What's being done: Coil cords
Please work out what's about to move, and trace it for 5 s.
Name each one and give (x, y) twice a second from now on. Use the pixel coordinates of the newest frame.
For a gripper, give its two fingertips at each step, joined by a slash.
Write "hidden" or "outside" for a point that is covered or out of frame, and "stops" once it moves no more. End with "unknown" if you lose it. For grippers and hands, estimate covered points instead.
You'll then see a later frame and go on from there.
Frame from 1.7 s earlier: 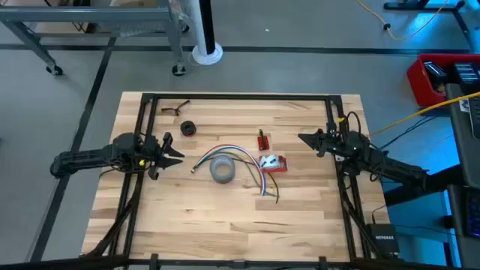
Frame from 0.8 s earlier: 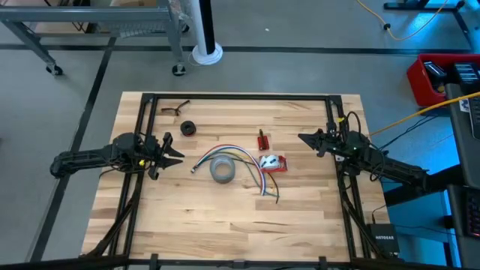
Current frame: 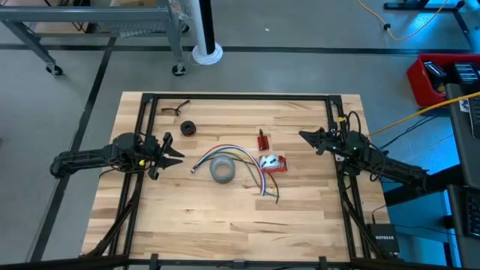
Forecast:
black spool of red wire: (188, 128) (188, 128) (188, 128) (188, 128) (188, 128) (188, 128) (190, 128) (197, 129) (204, 130) (214, 131) (237, 131)
robot's left gripper: (185, 158)/(183, 162) (185, 155)/(184, 159) (183, 132)/(184, 133) (175, 129)/(177, 129) (174, 136)/(177, 137) (176, 126)/(179, 127) (176, 132)/(182, 132) (185, 131)/(190, 131) (191, 126)/(191, 126) (210, 128)/(210, 128) (232, 134)/(232, 134)
robot's right gripper: (299, 133)/(299, 133) (299, 133)/(299, 133) (295, 136)/(295, 137) (291, 136)/(291, 136) (290, 137)/(290, 137) (290, 137)/(290, 137) (290, 137)/(290, 137) (290, 137)/(290, 137) (290, 137)/(290, 137) (292, 130)/(292, 130) (287, 132)/(287, 132)

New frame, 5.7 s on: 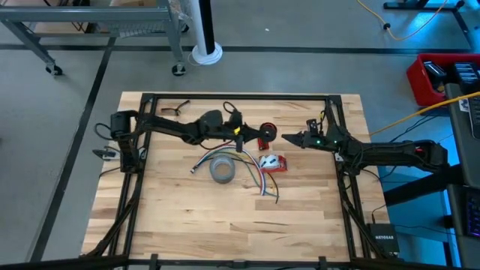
robot's right gripper: (282, 136)/(282, 136) (282, 137)/(282, 137) (279, 132)/(279, 132) (276, 136)/(276, 136) (275, 141)/(275, 142) (275, 133)/(276, 134) (276, 131)/(276, 133) stops

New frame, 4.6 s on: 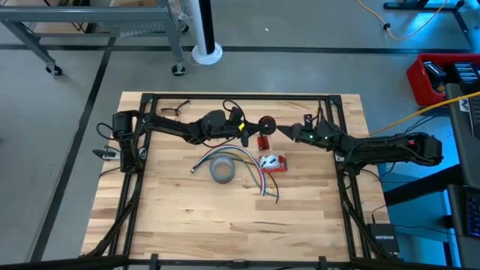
black spool of red wire: (267, 125) (267, 125) (267, 126) (267, 128) (267, 128) (269, 127) (264, 124) (245, 141) (244, 145) (243, 152) (242, 160)
robot's left gripper: (263, 127)/(263, 127) (263, 127)/(263, 127) (264, 130)/(264, 130) (265, 129)/(265, 129) (265, 128)/(265, 128) (266, 125)/(266, 125) (263, 123)/(263, 123) (229, 138)/(229, 138) (244, 131)/(244, 131) (243, 146)/(243, 146) (242, 158)/(242, 158)
robot's right gripper: (277, 127)/(278, 128) (274, 127)/(276, 128) (273, 127)/(276, 128) (269, 130)/(271, 131) (269, 131)/(271, 133) (271, 134)/(274, 136) (270, 137)/(273, 138) (271, 134)/(273, 134) (271, 130)/(272, 131) (266, 133)/(265, 133) (248, 147)/(248, 147)

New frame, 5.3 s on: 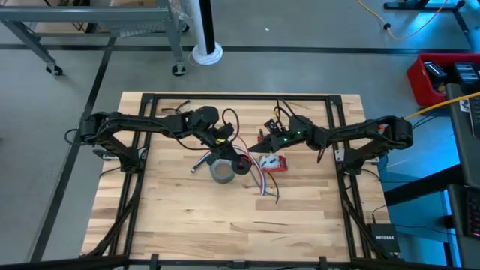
black spool of red wire: (241, 164) (241, 159) (242, 149) (245, 131) (249, 112) (246, 101) (237, 112) (238, 136) (240, 140) (236, 141) (235, 144)
robot's left gripper: (240, 162)/(240, 162) (239, 159)/(239, 159) (242, 148)/(242, 148) (245, 124)/(245, 124) (251, 116)/(251, 116) (239, 91)/(239, 91) (232, 115)/(232, 115) (234, 135)/(234, 135) (238, 136)/(238, 136) (236, 133)/(236, 133) (234, 141)/(234, 141)
robot's right gripper: (248, 150)/(248, 150) (250, 154)/(249, 154) (250, 157)/(250, 157) (250, 165)/(250, 165) (247, 145)/(248, 144) (247, 148)/(248, 147) (247, 133)/(248, 132) (248, 132)/(248, 131) (247, 137)/(247, 136) (247, 138)/(247, 138) (249, 134)/(249, 134)

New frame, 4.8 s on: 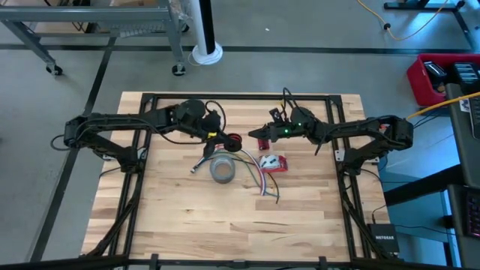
black spool of red wire: (233, 143) (238, 144) (245, 142) (244, 141) (243, 140) (243, 136) (244, 133) (245, 131) (245, 129) (246, 130) (248, 125)
robot's left gripper: (231, 141)/(231, 141) (239, 142)/(239, 142) (243, 140)/(243, 140) (243, 138)/(243, 139) (241, 123)/(241, 126) (235, 117)/(236, 119) (230, 123)/(231, 125) (232, 125)/(233, 127) (233, 122)/(234, 124) (235, 119)/(235, 119) (237, 125)/(237, 125)
robot's right gripper: (249, 134)/(249, 134) (249, 135)/(249, 134) (249, 137)/(249, 136) (249, 137)/(249, 137) (248, 134)/(248, 134) (248, 134)/(248, 134) (251, 125)/(251, 125) (251, 125)/(251, 125) (251, 125)/(251, 125) (251, 126)/(251, 126) (254, 122)/(254, 122)

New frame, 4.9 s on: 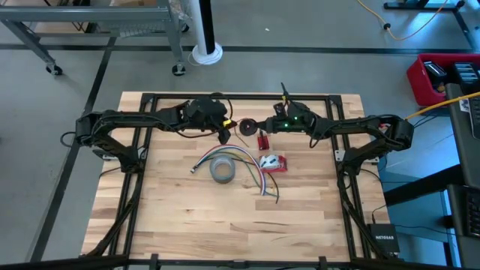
black spool of red wire: (248, 127) (249, 115) (250, 115) (254, 115) (259, 114) (263, 104) (260, 108) (262, 125) (263, 115) (262, 98) (257, 111)
robot's left gripper: (236, 124)/(236, 124) (244, 127)/(244, 127) (228, 129)/(228, 129) (229, 106)/(229, 106) (240, 129)/(240, 129) (243, 145)/(243, 145) (227, 126)/(227, 126) (232, 108)/(232, 108) (244, 131)/(244, 131) (241, 150)/(241, 150) (229, 134)/(229, 134)
robot's right gripper: (254, 124)/(254, 124) (255, 112)/(255, 112) (255, 112)/(255, 112) (259, 125)/(259, 125) (265, 113)/(265, 113) (269, 103)/(269, 103) (267, 108)/(267, 108) (268, 125)/(268, 125) (268, 115)/(268, 115) (268, 96)/(268, 96) (262, 108)/(262, 108)

